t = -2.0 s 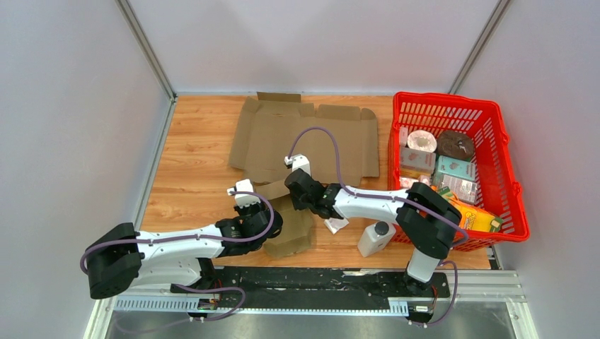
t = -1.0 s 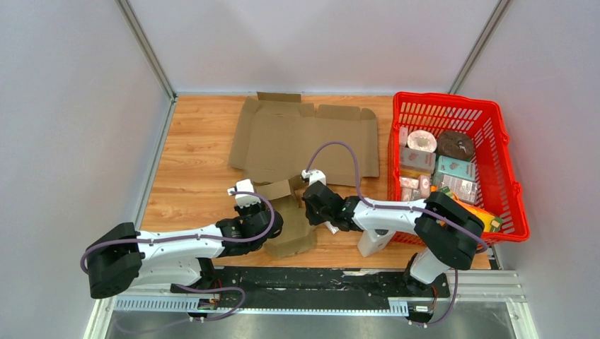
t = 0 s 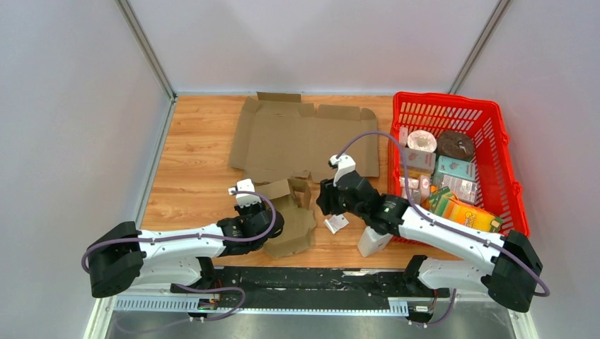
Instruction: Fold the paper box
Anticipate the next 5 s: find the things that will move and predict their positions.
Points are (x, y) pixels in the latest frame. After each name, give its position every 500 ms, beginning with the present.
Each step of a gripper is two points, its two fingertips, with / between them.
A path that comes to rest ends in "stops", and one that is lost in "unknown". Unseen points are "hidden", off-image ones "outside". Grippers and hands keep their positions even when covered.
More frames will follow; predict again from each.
robot's right gripper: (318, 201)/(330, 197) (313, 202)/(323, 197) (297, 202)/(306, 197) (305, 204)/(317, 193) (289, 203)/(295, 196) (287, 195)/(296, 187) (288, 193)/(294, 190) (291, 191)/(292, 191) (296, 204)/(315, 196) (291, 210)/(310, 198) (288, 186)/(288, 186)

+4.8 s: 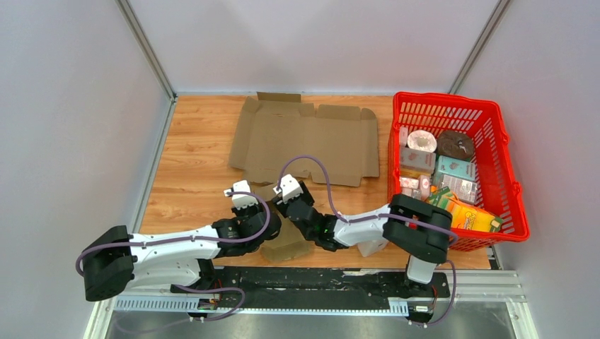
small brown cardboard box: (284, 220) (285, 221) (285, 221) (284, 222) (283, 217) (282, 213) (283, 213) (284, 214) (283, 211) (276, 197) (268, 197)
robot's left gripper: (259, 204)/(259, 204) (258, 204)/(258, 204) (259, 205)/(259, 204) (258, 209)/(270, 206) (288, 240)/(299, 250) (304, 246)/(312, 261) (303, 246)/(307, 258) (301, 248)/(301, 248) (296, 215)/(296, 215) (261, 191)/(261, 191) (246, 182)/(246, 182)
robot's right gripper: (283, 196)/(296, 188) (288, 186)/(289, 185) (298, 210)/(318, 200) (303, 235)/(323, 224) (310, 238)/(329, 229) (358, 182)/(387, 181) (367, 179)/(396, 177) (366, 183)/(394, 181) (364, 185)/(393, 182) (350, 192)/(377, 185) (314, 221)/(335, 201)

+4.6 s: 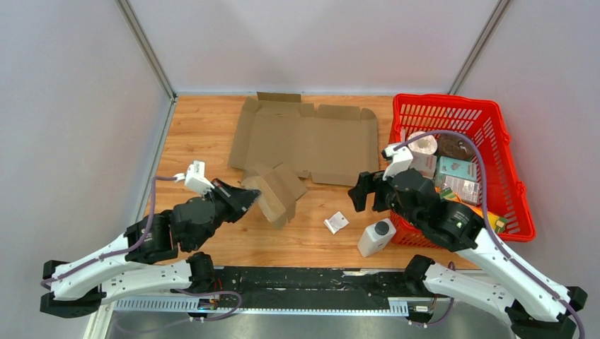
small brown cardboard box: (275, 194) (267, 197) (260, 200) (252, 203) (252, 209) (254, 214) (260, 204) (262, 199) (261, 201) stops
robot's left gripper: (261, 190)/(261, 190) (246, 183)/(246, 183) (242, 198)/(242, 198) (238, 198)/(238, 198) (234, 200)/(234, 200) (228, 205)/(237, 186) (230, 202)/(246, 197) (247, 226)/(250, 226) (236, 236)/(237, 236) (236, 228)/(236, 228) (249, 225)/(257, 224)
robot's right gripper: (349, 192)/(376, 185) (313, 221)/(334, 201) (292, 233)/(309, 210) (277, 228)/(293, 204) (266, 221)/(280, 204) (277, 203)/(277, 203) (292, 192)/(292, 192) (293, 187)/(293, 187) (291, 189)/(296, 184) (294, 208)/(310, 195) (318, 234)/(336, 223)

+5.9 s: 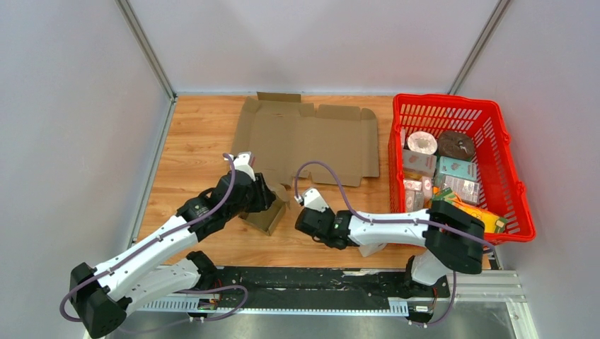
small brown cardboard box: (264, 208) (264, 207) (264, 206) (264, 206) (264, 207) (270, 202) (278, 198) (280, 200) stops
small white packet: hidden hidden hidden (259, 214) (260, 214) (269, 213) (278, 213) (279, 214) stops
robot's left gripper: (266, 196)/(274, 196) (262, 189)/(271, 189) (254, 187)/(264, 187) (252, 188)/(263, 189) (254, 189)/(265, 190) (235, 188)/(248, 188) (243, 194)/(258, 194) (249, 184)/(259, 186) (253, 185)/(260, 186) (259, 188)/(263, 189) (264, 194)/(266, 194)
robot's right gripper: (328, 226)/(328, 226) (282, 238)/(282, 238) (254, 215)/(256, 210) (271, 214)/(286, 198) (283, 212)/(298, 199) (294, 186)/(294, 186) (302, 184)/(302, 184) (299, 189)/(304, 183) (302, 189)/(310, 181) (300, 187)/(301, 186) (295, 194)/(296, 193)

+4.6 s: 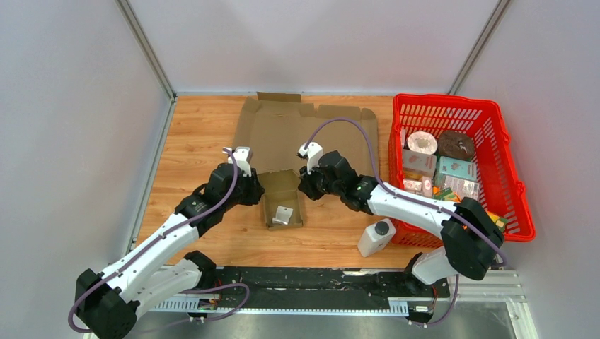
small brown cardboard box: (282, 199) (280, 204) (273, 209) (272, 210) (272, 210) (274, 209) (277, 201) (284, 201) (289, 203) (290, 207) (290, 212)
small white packet: (282, 215) (281, 219) (273, 222) (272, 222) (272, 222) (273, 221) (276, 218) (285, 216) (290, 214) stops
robot's left gripper: (260, 189)/(263, 189) (264, 195)/(266, 195) (264, 204)/(264, 204) (254, 209)/(263, 210) (238, 198)/(255, 200) (252, 191)/(261, 193) (259, 191)/(259, 191) (266, 190)/(266, 190) (271, 192)/(271, 192) (273, 200)/(274, 200) (268, 210)/(274, 210)
robot's right gripper: (299, 188)/(300, 186) (295, 194)/(296, 193) (296, 202)/(297, 201) (296, 203)/(305, 199) (288, 212)/(304, 199) (290, 202)/(297, 197) (296, 190)/(296, 190) (298, 182)/(302, 181) (303, 191)/(305, 190) (304, 197)/(306, 196) (306, 206)/(309, 205)

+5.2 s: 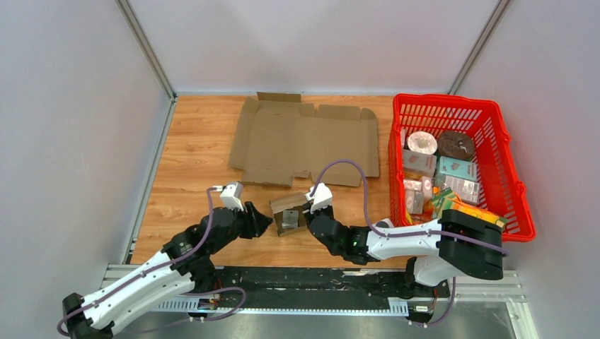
robot's left gripper: (263, 218)/(272, 218) (262, 197)/(268, 197) (291, 213)/(294, 213) (288, 214)/(294, 215) (286, 216)/(288, 216) (267, 208)/(281, 208) (261, 217)/(275, 212) (269, 213)/(280, 207) (272, 206)/(283, 200) (262, 206)/(275, 199) (268, 213)/(281, 207)
robot's right gripper: (305, 207)/(311, 204) (307, 210)/(318, 205) (326, 233)/(344, 227) (312, 208)/(328, 202) (308, 216)/(319, 210) (304, 211)/(316, 205) (305, 201)/(309, 200) (315, 203)/(319, 202) (316, 204)/(319, 204) (309, 197)/(322, 194) (300, 199)/(306, 198)

